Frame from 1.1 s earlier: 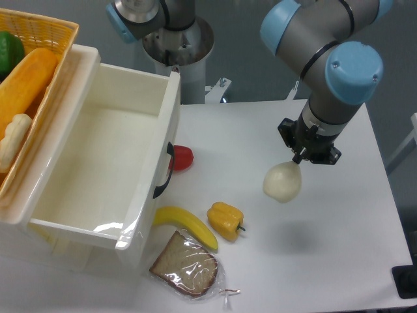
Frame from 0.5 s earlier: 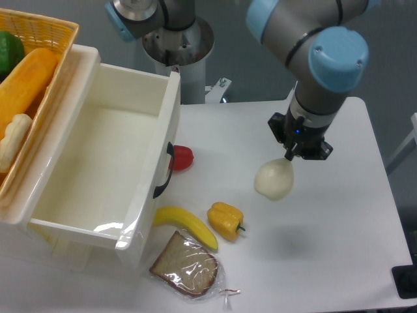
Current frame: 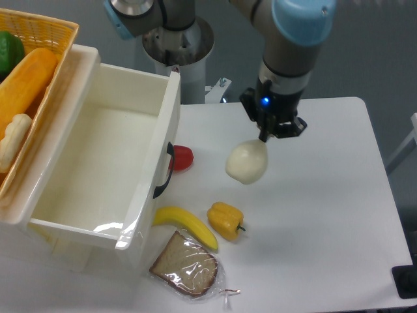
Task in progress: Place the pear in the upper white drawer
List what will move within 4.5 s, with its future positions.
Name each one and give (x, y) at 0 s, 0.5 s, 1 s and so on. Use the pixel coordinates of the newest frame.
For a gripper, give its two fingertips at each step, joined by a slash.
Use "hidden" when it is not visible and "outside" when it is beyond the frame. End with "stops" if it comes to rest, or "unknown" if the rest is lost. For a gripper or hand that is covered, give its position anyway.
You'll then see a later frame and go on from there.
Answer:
pale cream pear: (247, 162) (195, 148) (152, 144) (115, 145) (105, 147) (100, 150) (118, 159) (135, 168) (134, 171) (132, 172)
gripper: (264, 137)/(264, 137) (221, 119)/(221, 119) (158, 118)/(158, 118) (136, 123)/(136, 123) (126, 127)/(126, 127) (119, 129)/(119, 129) (117, 134)/(114, 131) (119, 143)/(104, 126) (159, 151)/(136, 133) (242, 146)/(203, 127)

